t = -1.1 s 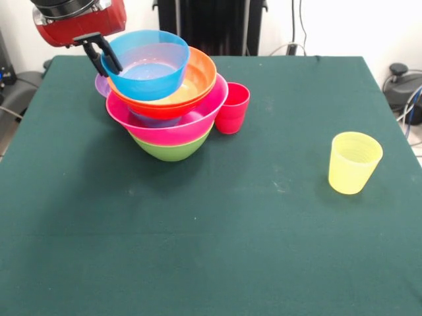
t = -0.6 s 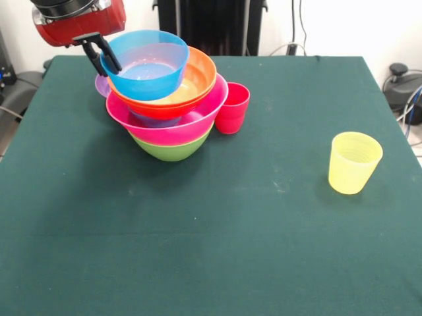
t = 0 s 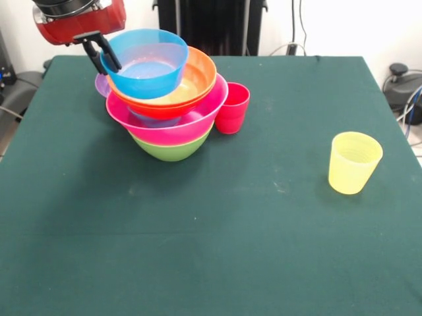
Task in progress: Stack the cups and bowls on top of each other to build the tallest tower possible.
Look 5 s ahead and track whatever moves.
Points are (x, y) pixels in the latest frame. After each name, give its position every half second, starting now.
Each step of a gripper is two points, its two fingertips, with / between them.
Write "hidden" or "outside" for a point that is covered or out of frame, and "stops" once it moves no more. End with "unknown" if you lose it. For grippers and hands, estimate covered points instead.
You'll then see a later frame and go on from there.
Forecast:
translucent blue bowl: (144, 64) (155, 56) (160, 50) (156, 48) (151, 48) (152, 51) (157, 79) stops
gripper: (114, 72)/(114, 72) (124, 66)/(124, 66) (131, 59)/(131, 59) (126, 56)/(126, 56) (122, 56)/(122, 56) (122, 56)/(122, 56) (135, 53)/(110, 59) (137, 54)/(112, 59) (135, 46)/(110, 51) (124, 6)/(93, 9) (145, 2)/(110, 1)

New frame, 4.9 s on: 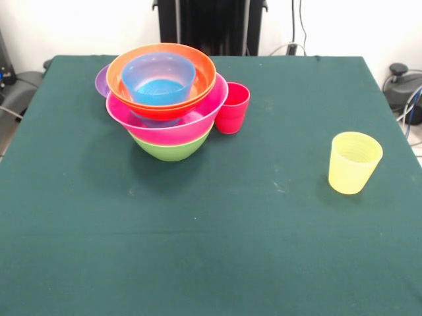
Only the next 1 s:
gripper: outside (167, 33)/(132, 29) (188, 83)/(155, 79)

